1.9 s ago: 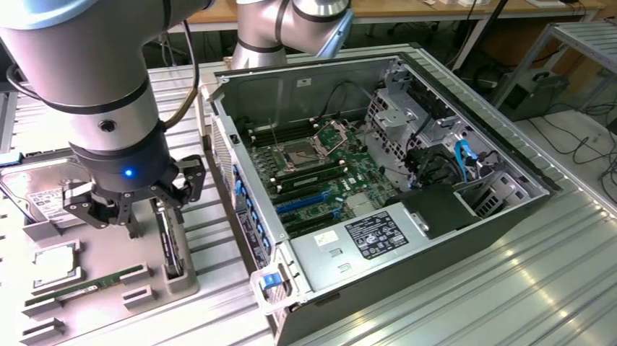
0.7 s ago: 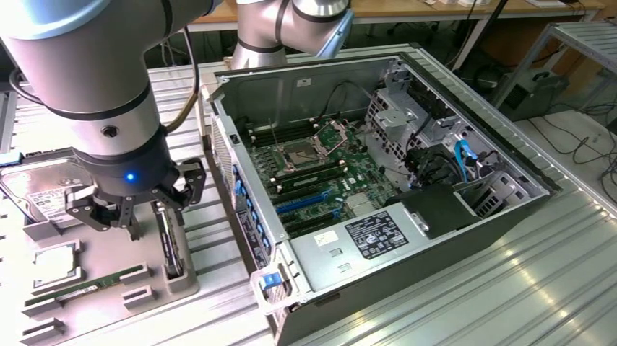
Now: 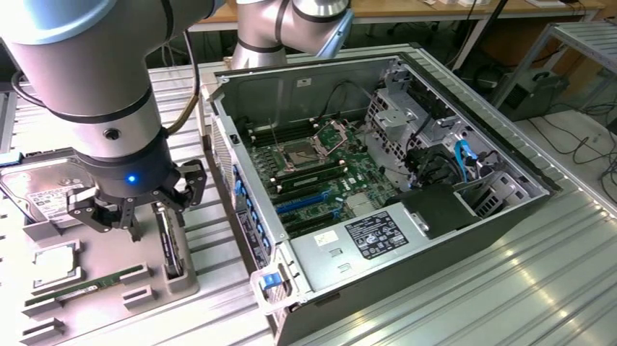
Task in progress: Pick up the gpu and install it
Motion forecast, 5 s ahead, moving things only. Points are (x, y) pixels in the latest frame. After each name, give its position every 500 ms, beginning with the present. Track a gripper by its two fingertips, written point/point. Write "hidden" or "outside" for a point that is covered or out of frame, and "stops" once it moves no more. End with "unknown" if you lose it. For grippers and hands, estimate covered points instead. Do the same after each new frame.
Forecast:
gripper: (180, 222)/(140, 235) (182, 224)/(143, 236) (182, 222)/(143, 235) (183, 226)/(145, 238) (182, 224)/(145, 237) (183, 227)/(146, 239) (183, 229)/(147, 240) (179, 231)/(153, 240) (178, 232)/(154, 240) (173, 234)/(160, 239) (173, 234)/(161, 238)

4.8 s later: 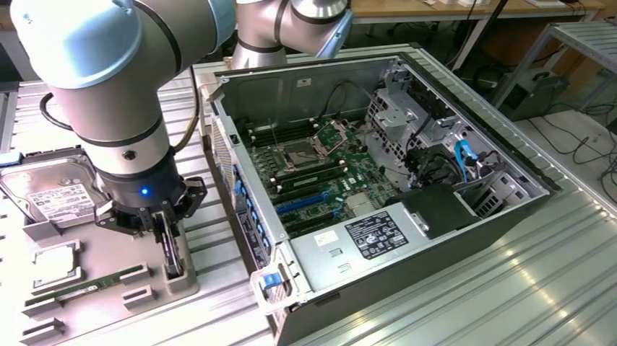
black graphics card: (171, 241) (170, 241) (170, 240) (170, 239) (170, 239) (169, 238) (169, 236) (168, 234) (167, 233) (166, 229) (162, 221)
gripper: (173, 234)/(161, 238) (173, 234)/(161, 238) (173, 234)/(161, 238) (173, 233)/(160, 237) (172, 232)/(160, 236) (172, 231)/(160, 236) (172, 229)/(159, 234) (171, 227)/(158, 232) (171, 226)/(158, 231) (170, 223)/(156, 227) (167, 215)/(153, 219)

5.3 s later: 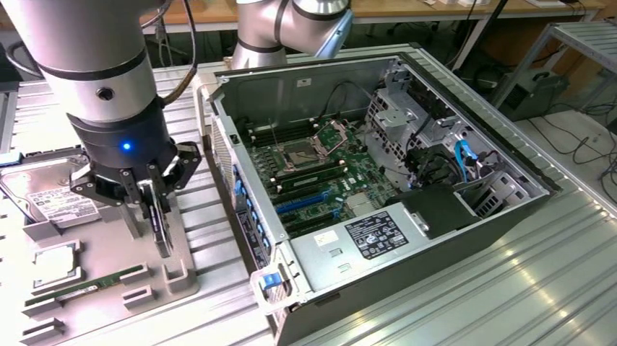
black graphics card: (160, 216) (155, 206) (152, 199) (151, 197) (150, 195) (149, 193) (148, 191) (147, 189) stops
gripper: (164, 208)/(150, 212) (160, 194)/(144, 199) (159, 192)/(143, 196) (158, 189)/(142, 194) (157, 187)/(141, 192) (157, 185)/(141, 189) (156, 183)/(140, 187) stops

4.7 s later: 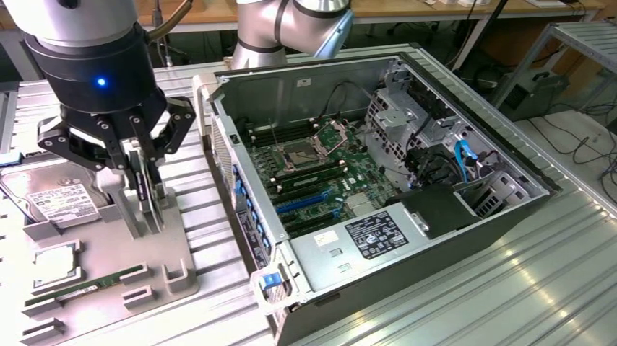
black graphics card: (146, 185) (145, 184) (144, 182) (142, 176) (140, 171) (138, 165) (135, 159) (133, 153) (131, 148) (130, 143) (128, 138)
gripper: (155, 179)/(138, 184) (154, 179)/(137, 183) (153, 176)/(136, 180) (152, 172)/(135, 177) (151, 168)/(133, 173) (148, 161)/(130, 166) (147, 157)/(128, 161) (145, 152)/(126, 156) (144, 148)/(124, 153) (142, 143)/(122, 147) (140, 139)/(120, 143)

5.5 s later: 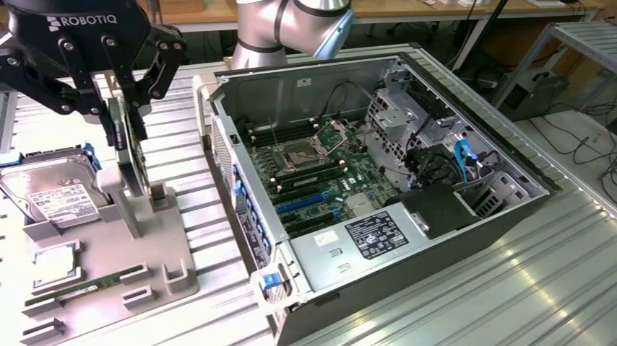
black graphics card: (127, 135) (125, 128) (122, 121) (119, 112) (119, 112) (119, 112) (119, 112) (128, 111) (139, 110) (150, 109) (159, 108)
gripper: (139, 135)/(119, 139) (136, 127)/(115, 131) (134, 120)/(113, 124) (131, 112)/(109, 116) (131, 112)/(109, 116) (131, 112)/(109, 116) (131, 112)/(109, 115) (136, 111)/(115, 115) (148, 109)/(127, 113) (160, 107)/(139, 111) (168, 106)/(148, 110)

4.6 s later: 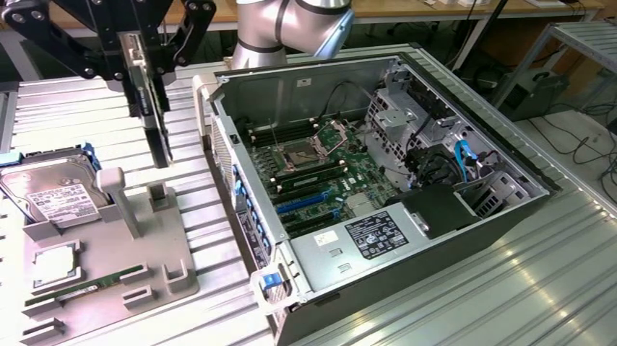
black graphics card: (152, 109) (161, 107) (170, 106) (180, 105) (190, 104) (200, 103) (209, 102) (217, 101) (224, 99) (232, 98) (240, 97)
gripper: (162, 107)/(141, 111) (170, 106)/(150, 110) (179, 105)/(159, 108) (188, 103)/(169, 107) (195, 102)/(176, 106) (204, 101)/(186, 104) (213, 100)/(194, 103) (219, 99)/(201, 102) (226, 98)/(208, 101) (232, 97)/(215, 100) (239, 96)/(222, 99)

